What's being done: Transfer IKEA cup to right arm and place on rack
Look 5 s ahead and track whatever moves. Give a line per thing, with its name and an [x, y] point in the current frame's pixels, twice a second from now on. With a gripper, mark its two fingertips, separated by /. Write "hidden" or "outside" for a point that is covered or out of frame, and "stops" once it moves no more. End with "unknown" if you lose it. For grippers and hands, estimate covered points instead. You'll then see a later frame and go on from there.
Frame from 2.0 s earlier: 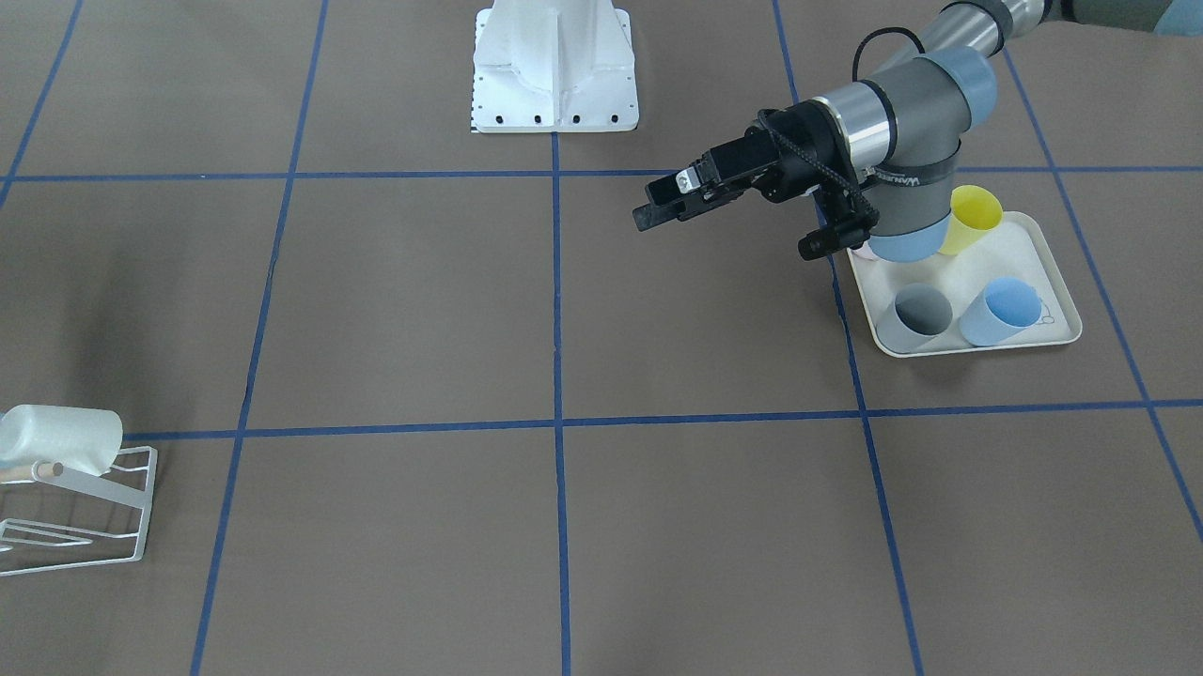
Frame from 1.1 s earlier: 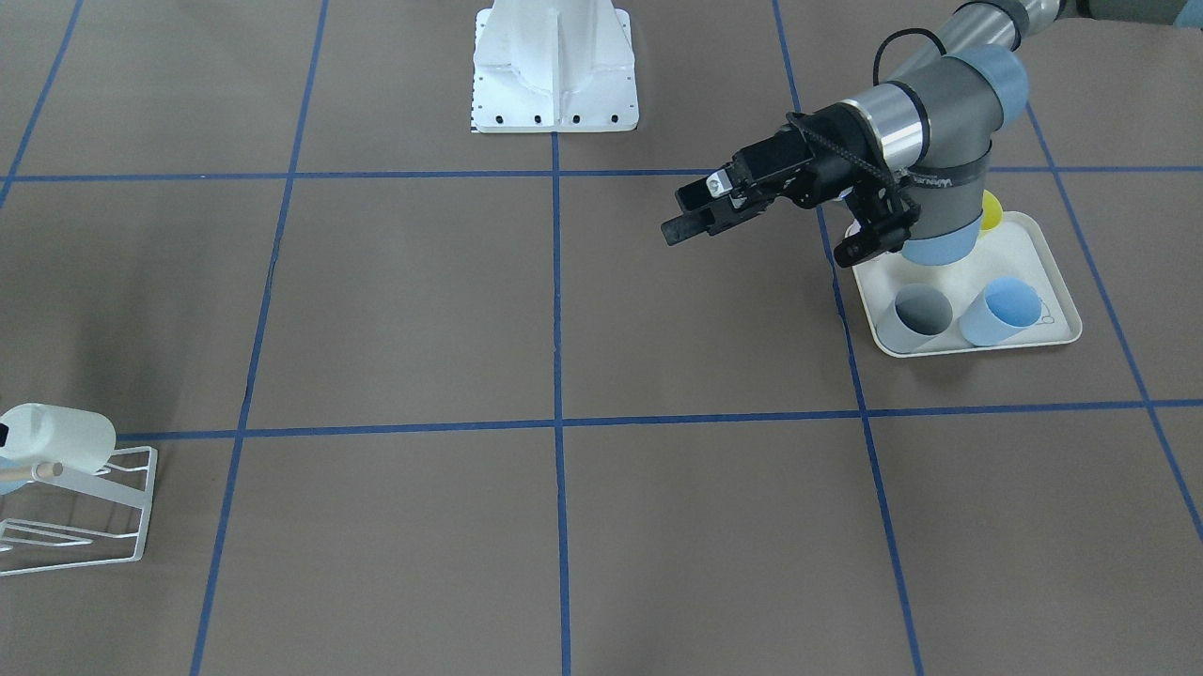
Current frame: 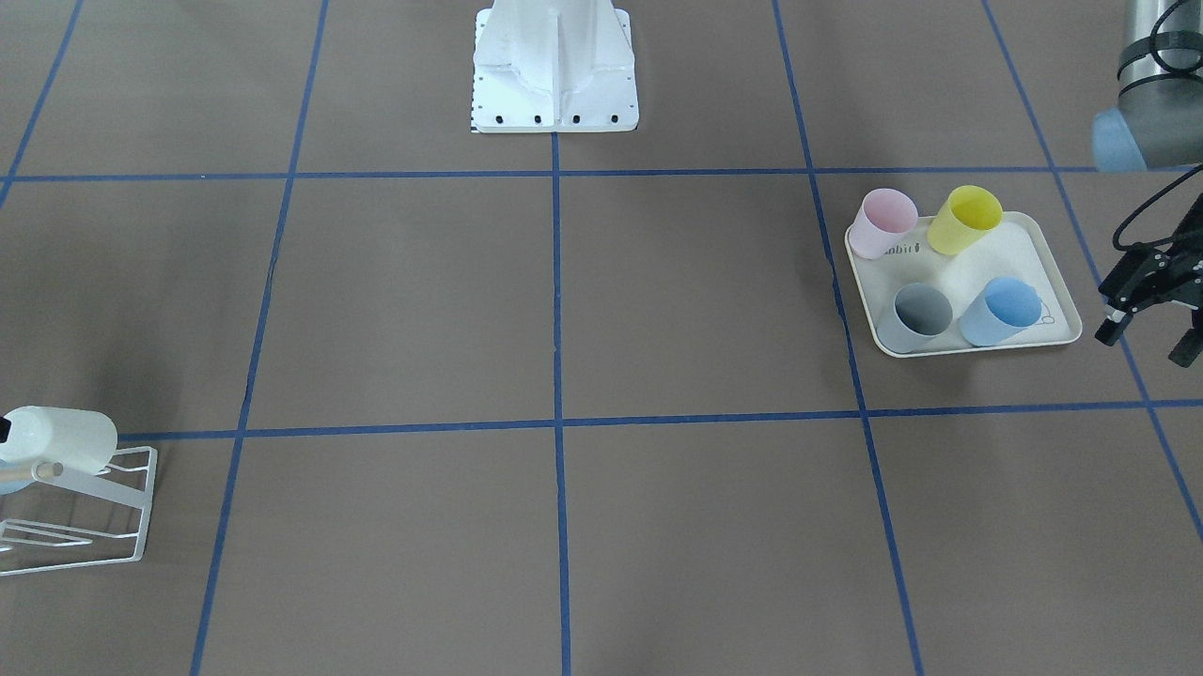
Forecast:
light blue cup: [1000, 312] [1000, 312] [1000, 312] [1000, 312] [1000, 312] [1000, 312] [1000, 312] [1016, 307] [1031, 301] [1002, 283] [920, 250]
robot's left gripper: [1171, 363]/[1102, 343] [1171, 339]/[1099, 330] [1116, 316]/[1048, 308] [1070, 310]/[1007, 303] [1063, 309]/[1001, 303] [1064, 313]/[1005, 310] [1059, 313]/[1005, 311] [1044, 313]/[1000, 311] [1025, 311]/[1023, 311] [1122, 267]/[1120, 267] [1122, 208]/[1121, 207]
robot's right gripper: [2, 432]/outside [3, 428]/outside [3, 425]/outside [8, 427]/outside [24, 427]/outside [25, 424]/outside [25, 419]/outside [25, 418]/outside [26, 418]/outside [27, 414]/outside [55, 398]/outside

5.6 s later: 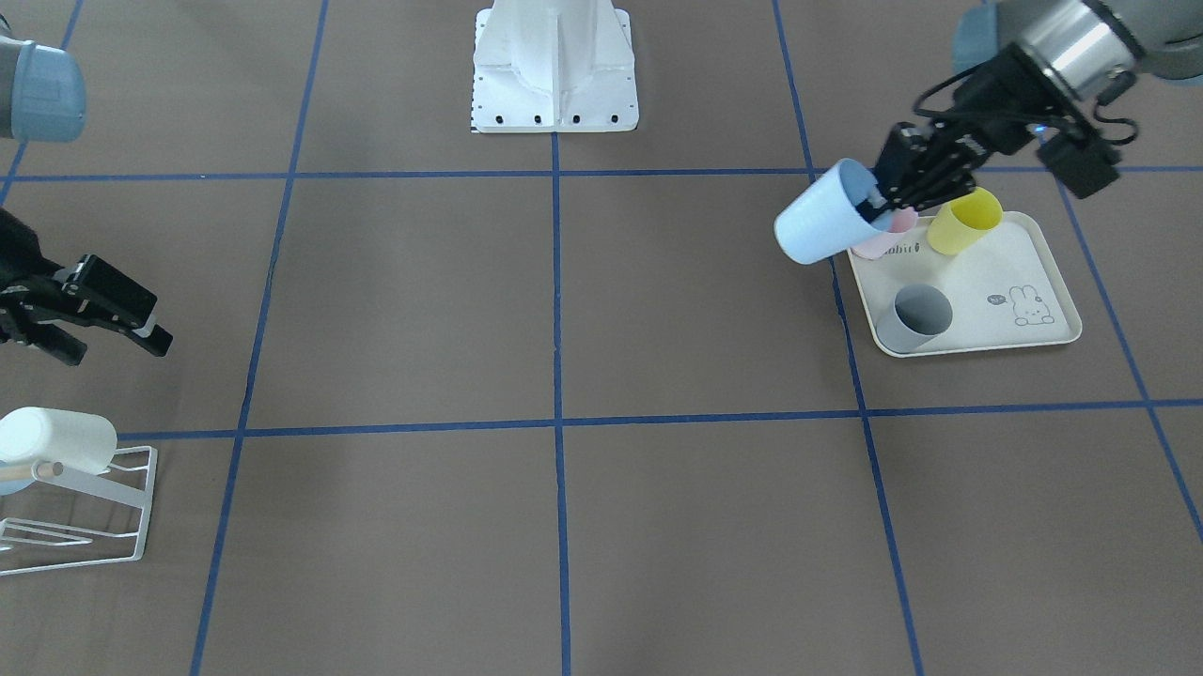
light blue cup: [829, 212] [724, 175] [619, 138] [573, 121] [549, 113] [530, 106] [511, 99] [498, 96] [489, 93] [479, 90] [444, 98]
robot's left gripper: [851, 226]/[850, 226] [653, 199]/[653, 198] [608, 156]/[609, 155] [577, 133]/[577, 132] [550, 128]/[551, 127] [525, 119]/[526, 118] [514, 113]/[515, 112] [493, 115]/[493, 114] [487, 110]/[487, 109] stops
robot's right gripper: [167, 346]/[87, 355] [254, 304]/[197, 312] [331, 205]/[307, 230] [400, 114]/[398, 166] [434, 77]/[443, 139] [444, 75]/[453, 138] [449, 73]/[457, 135] [456, 67]/[463, 130] [463, 64]/[469, 127] [461, 68]/[467, 129] [463, 78]/[469, 123]

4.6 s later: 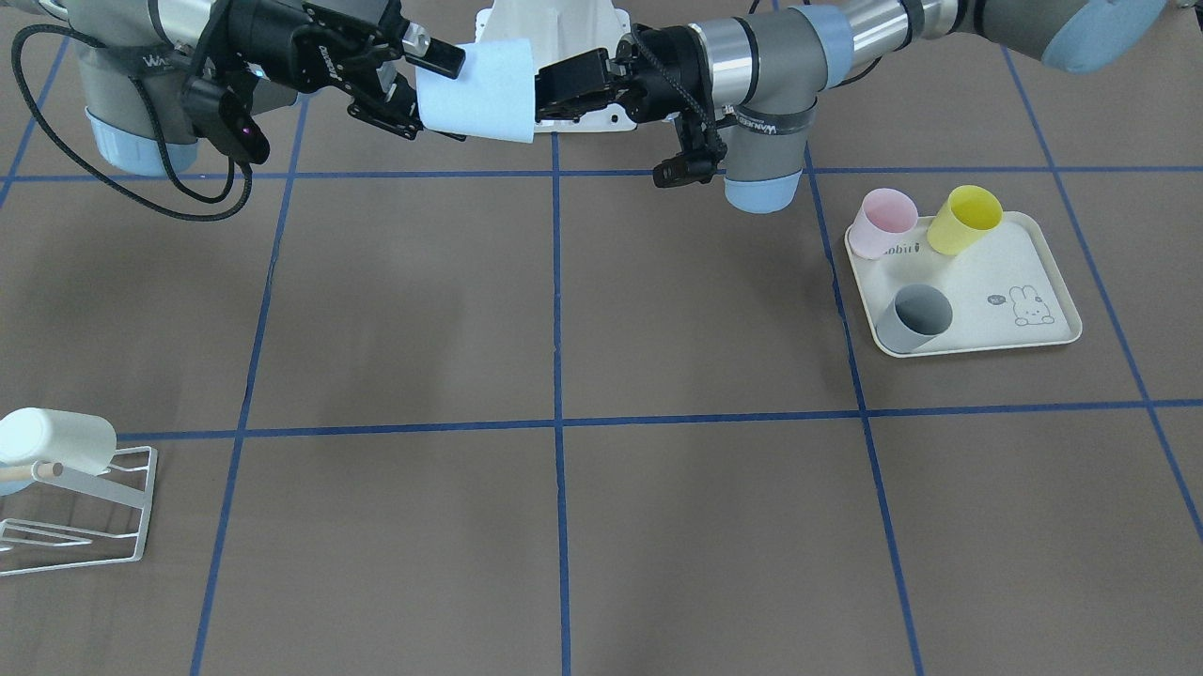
light blue cup: [477, 90] [440, 99] [402, 107] [345, 133] [178, 255] [38, 359] hidden hidden hidden hidden hidden
robot's left gripper: [486, 105]/[486, 104] [485, 106]/[487, 100] [497, 120]/[506, 95] [528, 145]/[540, 117] [534, 152]/[546, 123] [536, 159]/[548, 131] [537, 165]/[547, 138] [537, 171]/[547, 145] [538, 177]/[548, 153] stops
robot's right gripper: [461, 69]/[467, 129] [462, 78]/[468, 123] [448, 71]/[456, 118] [324, 117]/[343, 160] [187, 219]/[201, 261] outside outside outside outside outside outside

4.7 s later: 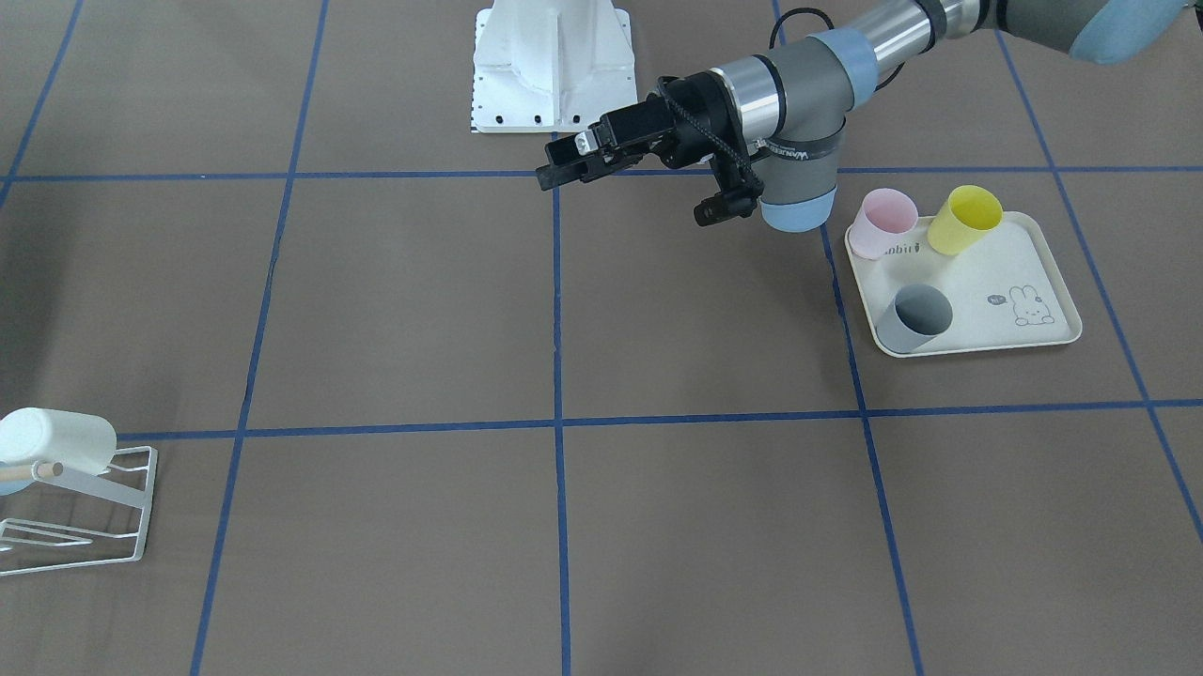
robot's left gripper: [539, 180]/[548, 157] [539, 183]/[548, 161] [539, 185]/[548, 163] [539, 184]/[547, 163] [539, 184]/[547, 163] [539, 185]/[547, 163] [538, 185]/[547, 163] [537, 184]/[545, 163] [551, 202]/[557, 174] [694, 266]/[689, 230] [922, 280]/[903, 242]

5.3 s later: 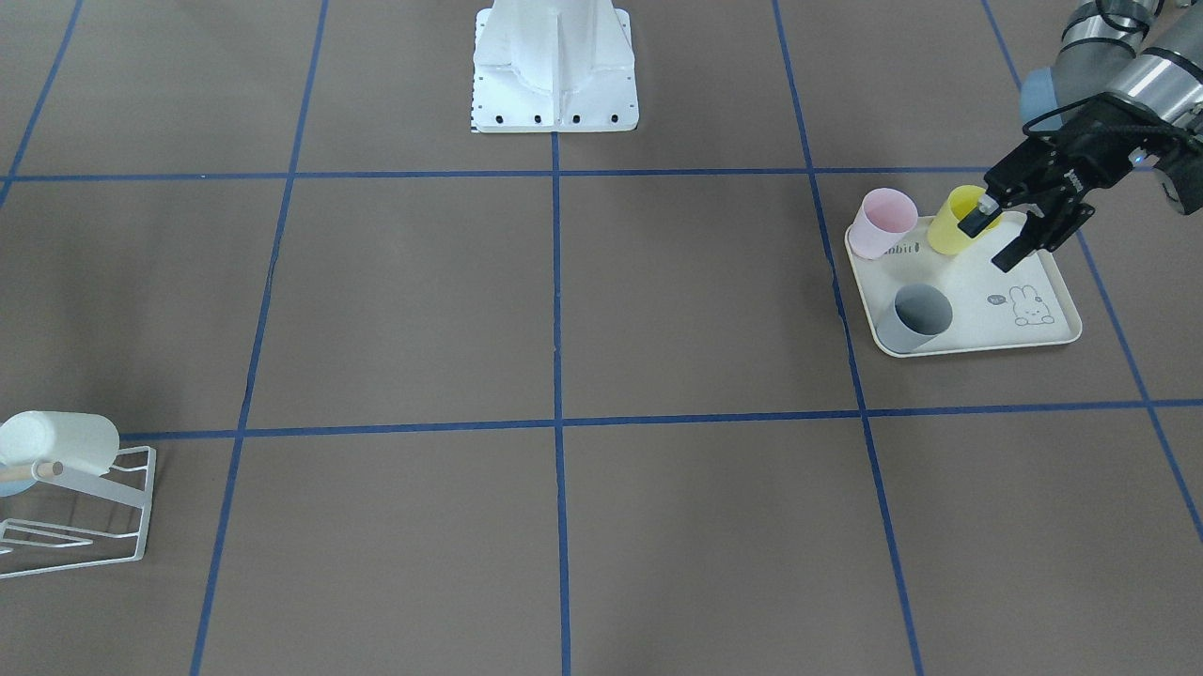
yellow cup: [964, 220] [964, 220] [964, 220] [964, 220] [964, 220] [959, 218] [951, 215] [968, 206] [1010, 188] [854, 207] [724, 209]
robot's left gripper: [998, 266]/[966, 233] [1036, 240]/[990, 225] [1072, 223]/[1014, 217] [1033, 216]/[978, 210] [1011, 207]/[960, 204] [1007, 213]/[959, 212] [977, 219]/[949, 219] [979, 209]/[977, 209] [1025, 193]/[1024, 193] [933, 231]/[932, 231] [689, 215]/[688, 214]
robot's right gripper: outside outside outside outside outside outside outside outside outside [90, 320]/[27, 336] [211, 286]/[162, 301]

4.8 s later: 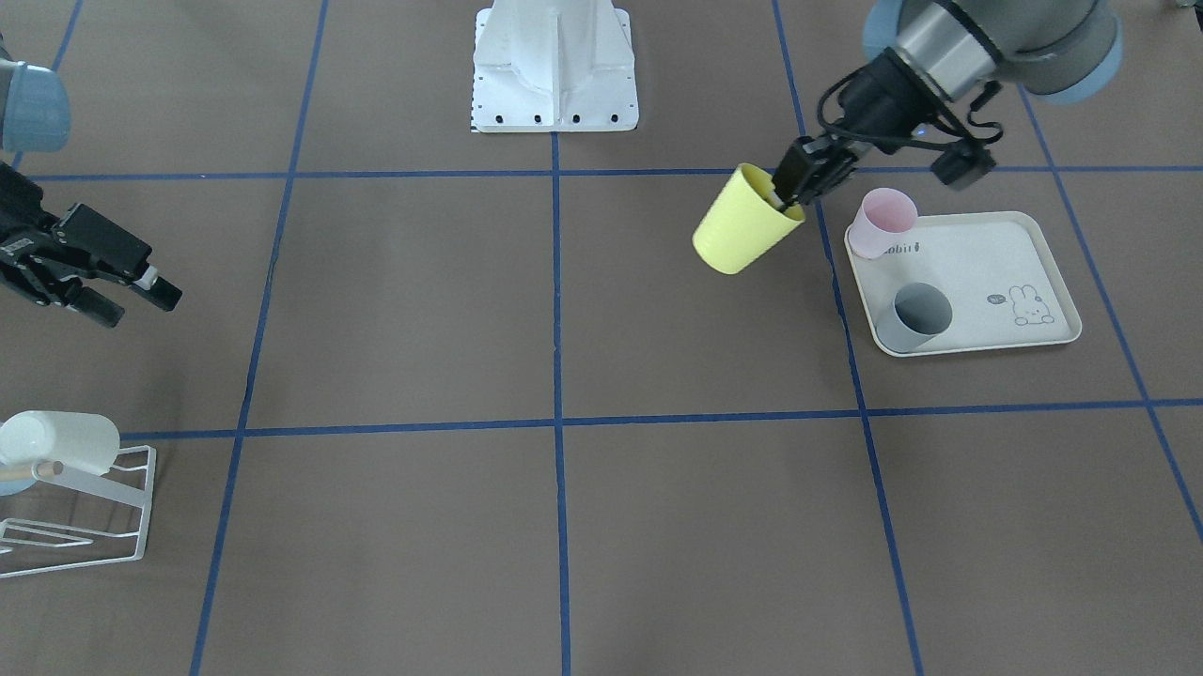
yellow cup: [746, 220] [674, 185] [616, 150] [595, 116] [575, 91] [555, 74] [539, 60] [533, 55] [526, 50] [520, 43] [516, 33]
robot's left gripper: [761, 226]/[760, 226] [618, 187]/[618, 187] [617, 162]/[617, 161] [590, 129]/[590, 128] [557, 101]/[558, 100] [540, 87]/[540, 86] [528, 75]/[529, 74] [518, 67]/[518, 66] [513, 61]/[513, 60] [512, 61]/[513, 59] [522, 70]/[535, 46]
robot's right gripper: [173, 303]/[119, 319] [262, 223]/[229, 244] [341, 138]/[325, 178] [438, 60]/[438, 117] [472, 35]/[473, 98] [480, 28]/[481, 93] [482, 27]/[485, 92] [486, 26]/[489, 91] [489, 25]/[491, 89] [501, 35]/[502, 80] [499, 26]/[500, 73]

